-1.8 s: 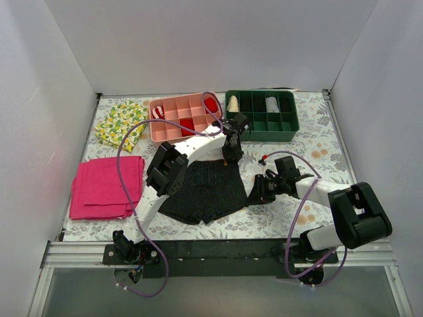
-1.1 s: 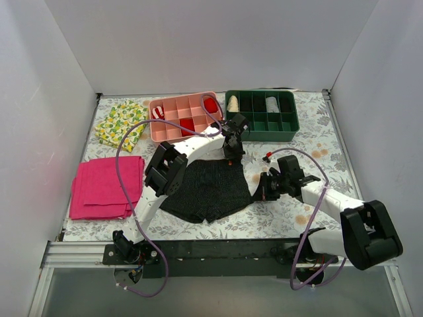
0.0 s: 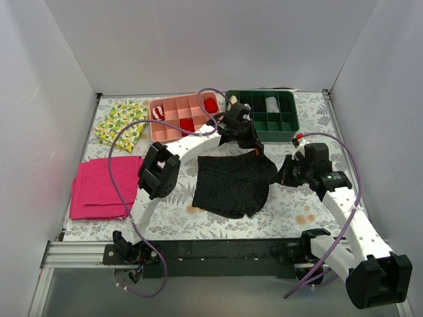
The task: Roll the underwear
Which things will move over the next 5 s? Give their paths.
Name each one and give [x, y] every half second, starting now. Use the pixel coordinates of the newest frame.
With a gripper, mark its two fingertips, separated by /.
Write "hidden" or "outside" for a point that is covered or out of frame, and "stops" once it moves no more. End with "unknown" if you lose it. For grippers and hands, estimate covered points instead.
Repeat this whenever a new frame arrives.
black striped underwear: [233, 183] [226, 183] [223, 185] [220, 186] [219, 187] [217, 187] stops
robot's left gripper: [261, 146]/[262, 146] [238, 142]/[239, 142] [218, 146]/[219, 146] [204, 153]/[205, 152] [200, 154]/[201, 154] [194, 158]/[196, 157] [188, 162]/[196, 157] [184, 163]/[196, 156] [182, 162]/[194, 155] [187, 174]/[196, 169] [194, 181]/[201, 178]
robot's right gripper: [273, 179]/[273, 179] [246, 190]/[246, 190] [223, 191]/[223, 191] [210, 193]/[210, 193] [202, 196]/[202, 196] [198, 201]/[198, 201] [194, 201]/[194, 201] [190, 202]/[193, 202] [209, 184]/[210, 184] [223, 201]/[223, 201] [223, 204]/[223, 204]

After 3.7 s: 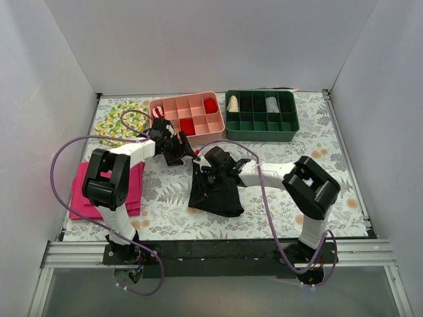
robot's left gripper: [183, 163]/[195, 156] [185, 164]/[195, 159] [193, 178]/[202, 173] [192, 183]/[198, 181] [189, 181]/[195, 179] [187, 175]/[192, 173] [199, 153]/[203, 151] [198, 155]/[202, 154] [197, 154]/[201, 152] [195, 160]/[199, 158] [195, 160]/[199, 159]
robot's right gripper: [192, 202]/[195, 201] [219, 190]/[219, 190] [222, 201]/[222, 201] [224, 205]/[224, 205] [225, 207]/[225, 207] [217, 200]/[217, 200] [218, 195]/[218, 195] [221, 197]/[221, 197] stops

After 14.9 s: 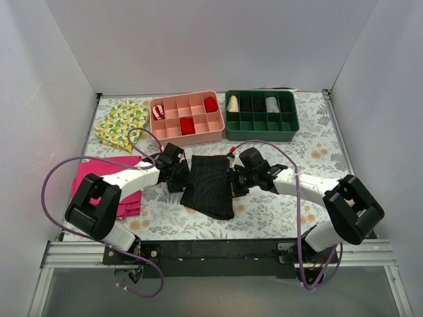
black striped underwear: [210, 186] [210, 186] [211, 187] [212, 187] [212, 188] [213, 188] [214, 189] [215, 189] stops
robot's left gripper: [183, 190]/[193, 186] [178, 191]/[193, 185] [176, 181]/[197, 173] [180, 177]/[202, 170] [183, 176]/[203, 168] [179, 179]/[200, 171] [179, 179]/[200, 171] [181, 177]/[201, 167] [178, 174]/[199, 166] stops
robot's right gripper: [221, 198]/[221, 198] [228, 218]/[228, 218] [234, 217]/[234, 217] [236, 200]/[236, 200] [214, 171]/[214, 171] [205, 167]/[205, 167] [207, 160]/[208, 160] [218, 169]/[218, 169] [217, 165]/[218, 165] [215, 169]/[216, 169] [219, 179]/[220, 179]

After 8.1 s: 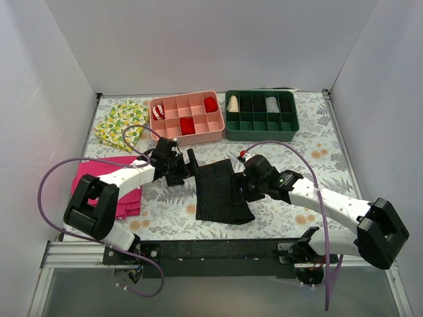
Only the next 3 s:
robot's left gripper: [184, 182]/[203, 174] [188, 174]/[203, 168] [194, 171]/[200, 168] [195, 171]/[198, 170] stops
robot's right gripper: [230, 201]/[244, 197] [232, 199]/[244, 198] [230, 202]/[241, 200] [218, 199]/[228, 196] [199, 218]/[209, 212] [193, 217]/[202, 211] [195, 217]/[203, 213]

